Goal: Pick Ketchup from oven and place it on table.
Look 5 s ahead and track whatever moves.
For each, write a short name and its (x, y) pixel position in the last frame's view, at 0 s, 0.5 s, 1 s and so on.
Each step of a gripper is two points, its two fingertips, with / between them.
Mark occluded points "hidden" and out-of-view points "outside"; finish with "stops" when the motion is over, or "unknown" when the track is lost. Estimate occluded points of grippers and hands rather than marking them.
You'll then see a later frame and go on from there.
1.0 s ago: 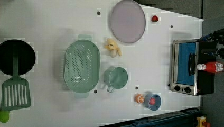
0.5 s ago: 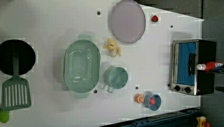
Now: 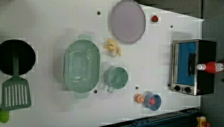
red ketchup bottle: (212, 67) (212, 67) (212, 67) (212, 67) (212, 67) (212, 69) (222, 56) (189, 49) (160, 61) (145, 63) (142, 63)
black robot gripper: outside (217, 65)/(220, 75) (222, 62)/(221, 75) (222, 62)/(219, 74) (218, 62)/(216, 74) (216, 63)/(215, 75) outside (186, 42)/(194, 54) (160, 55)/(166, 65) (145, 56)/(150, 67) (147, 50)/(154, 62)

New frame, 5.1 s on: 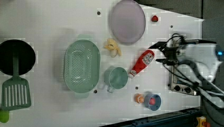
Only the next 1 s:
black robot gripper: (148, 48)/(155, 60) outside (205, 50)/(213, 67)

